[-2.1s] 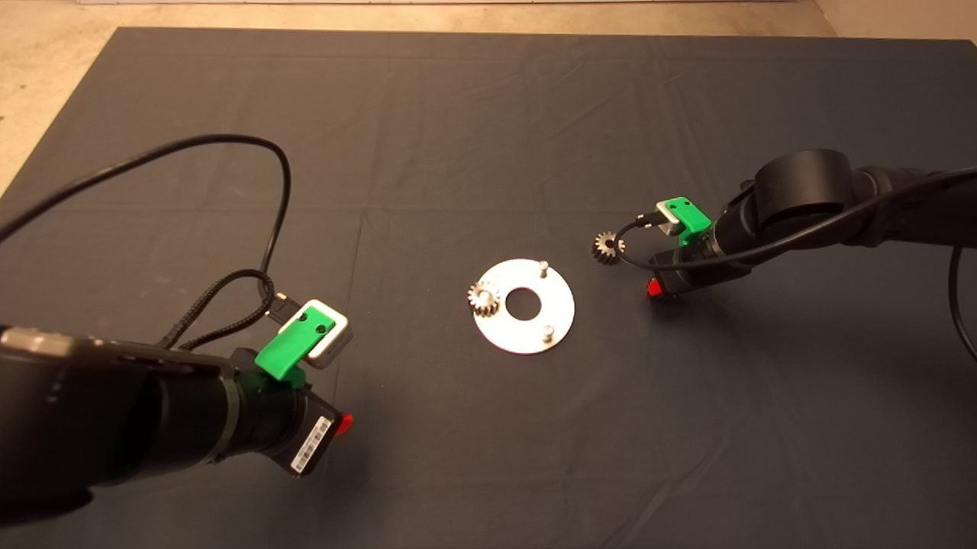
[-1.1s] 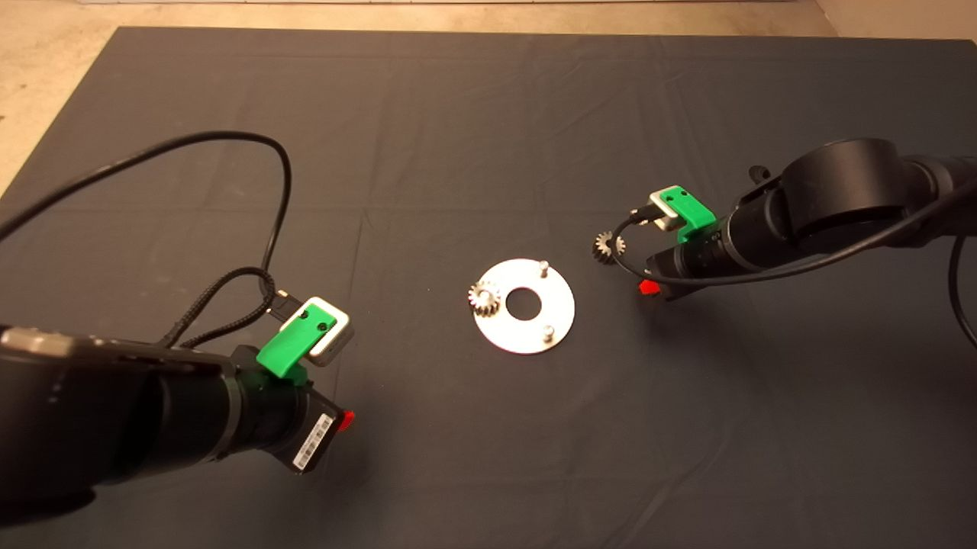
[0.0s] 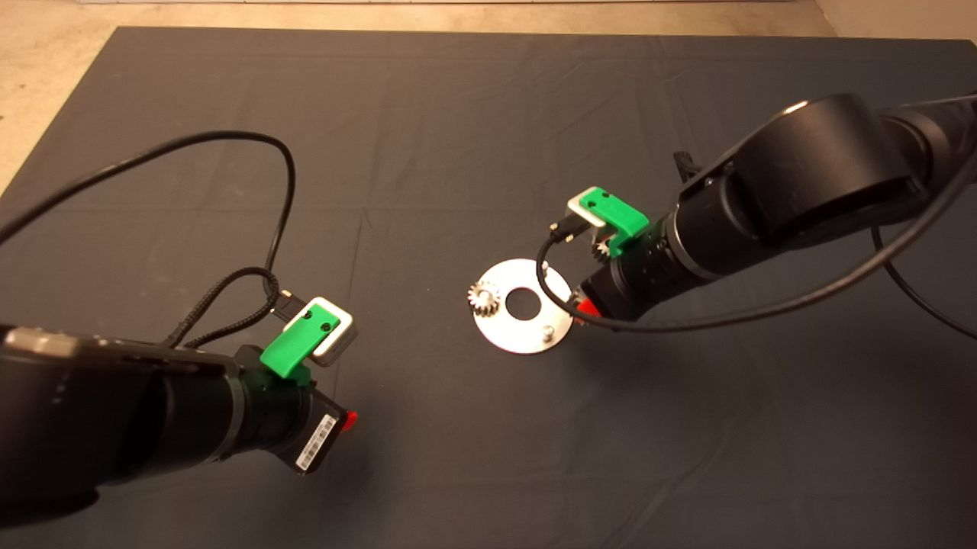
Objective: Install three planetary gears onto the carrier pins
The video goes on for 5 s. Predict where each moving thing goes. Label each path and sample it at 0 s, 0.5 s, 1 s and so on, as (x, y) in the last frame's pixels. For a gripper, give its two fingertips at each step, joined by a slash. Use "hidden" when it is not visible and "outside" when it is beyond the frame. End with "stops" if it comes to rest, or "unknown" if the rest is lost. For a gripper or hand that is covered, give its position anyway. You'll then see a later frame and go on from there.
small silver gear: (585, 305) (582, 313) (571, 323) (574, 335) (566, 334) (558, 332) (550, 332) stops
robot's left gripper: (314, 394)/(347, 416) (314, 394)/(347, 416) (313, 393)/(346, 415) (313, 393)/(346, 415) (313, 393)/(346, 414) (311, 392)/(344, 414) (310, 390)/(343, 411) (309, 382)/(342, 403) (309, 377)/(341, 397) (307, 368)/(340, 387) (307, 367)/(340, 386)
robot's right gripper: (580, 306)/(599, 293) (583, 317)/(601, 302) (570, 327)/(587, 310) (576, 346)/(591, 328) (555, 334)/(571, 317) (549, 332)/(564, 314) (546, 337)/(561, 319) stops

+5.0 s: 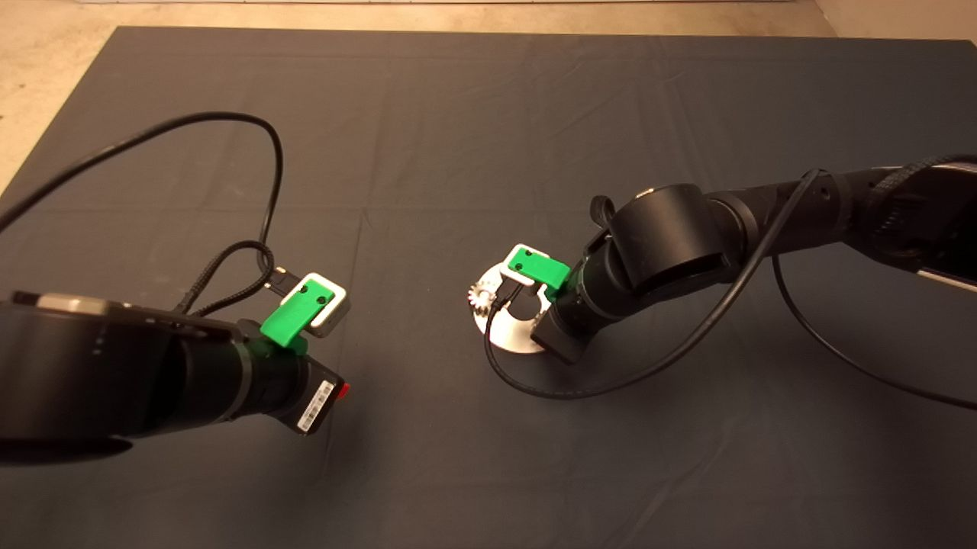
robot's left gripper: (307, 367)/(340, 386) (307, 366)/(340, 385) (306, 362)/(338, 380) (304, 359)/(336, 377) (303, 356)/(335, 373) (303, 350)/(335, 367) (302, 346)/(334, 363) (302, 345)/(334, 362) (300, 340)/(333, 357) (297, 332)/(329, 348) (296, 332)/(328, 348)
robot's right gripper: (543, 338)/(555, 320) (543, 337)/(555, 319) (545, 336)/(557, 317) (550, 334)/(562, 316) (549, 339)/(561, 320) (548, 341)/(559, 322) (548, 341)/(559, 321) (546, 342)/(560, 320) (545, 346)/(564, 315) (542, 351)/(567, 310) (560, 313)/(591, 272)

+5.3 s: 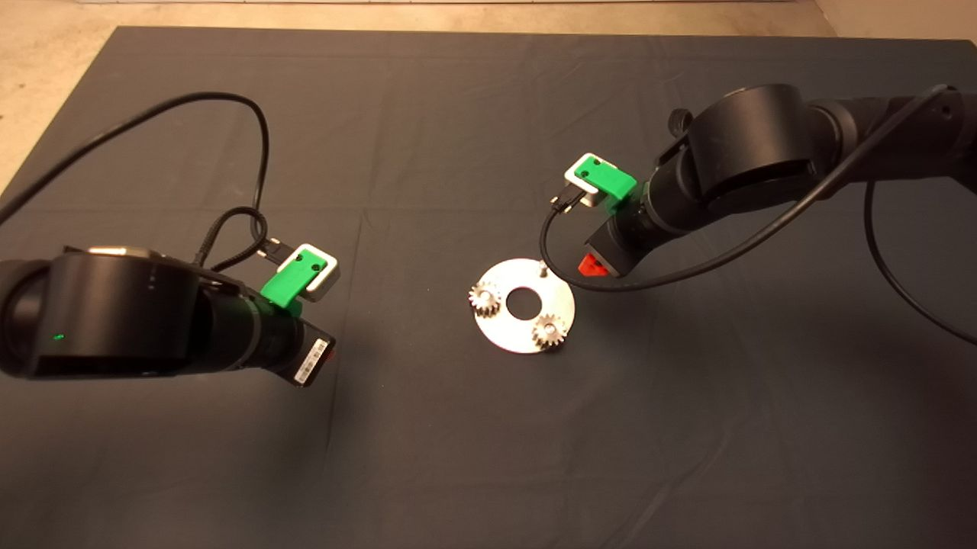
robot's right gripper: (584, 267)/(622, 230) (617, 254)/(659, 225) (596, 250)/(636, 227) (600, 245)/(640, 224) (597, 266)/(636, 245) (596, 264)/(634, 244) (594, 262)/(628, 243) (598, 261)/(628, 246) (599, 268)/(623, 256) (603, 259)/(622, 249) (603, 258)/(620, 250)

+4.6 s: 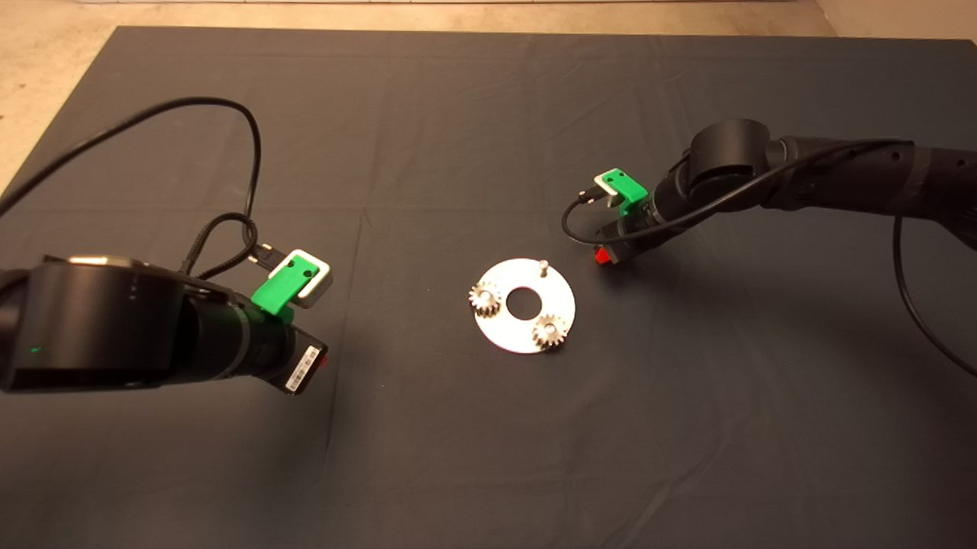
small silver gear: (608, 250) (608, 250) (608, 250) (599, 244) (590, 238) (581, 233) (571, 248) (554, 242) (550, 252) (552, 264) (548, 265)
robot's right gripper: (603, 258)/(622, 249) (603, 258)/(620, 250) (604, 257)/(620, 250) (603, 257)/(618, 250) (597, 248)/(612, 240) (581, 245)/(595, 234) (575, 259)/(588, 247) (553, 254)/(567, 243) (551, 259)/(564, 247) (554, 272)/(567, 259) (548, 275)/(561, 263)

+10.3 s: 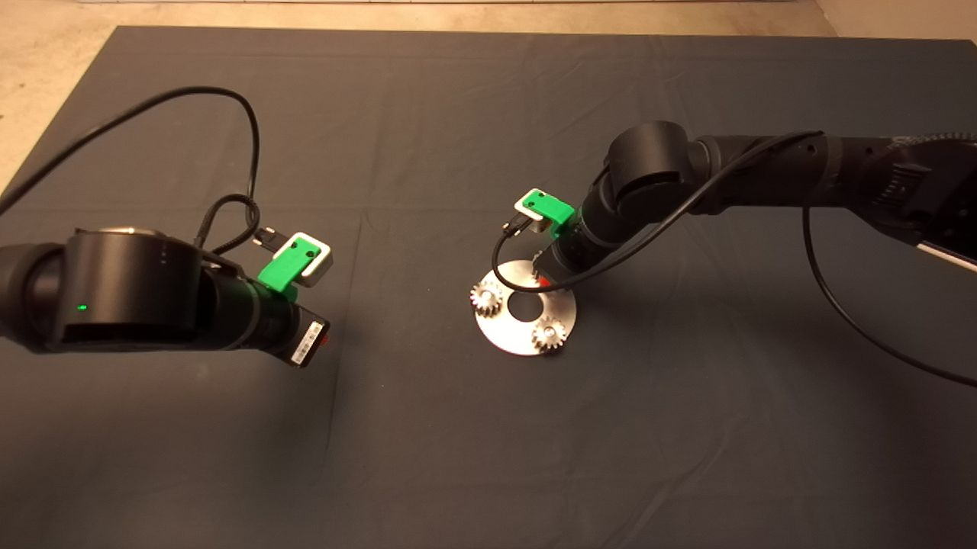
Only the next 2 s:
robot's left gripper: (289, 320)/(320, 335) (289, 320)/(320, 335) (288, 320)/(319, 335) (286, 320)/(317, 335) (254, 359)/(289, 374)
robot's right gripper: (547, 282)/(559, 270) (546, 283)/(560, 269) (544, 285)/(564, 265) (547, 281)/(570, 258) (633, 261)/(666, 239)

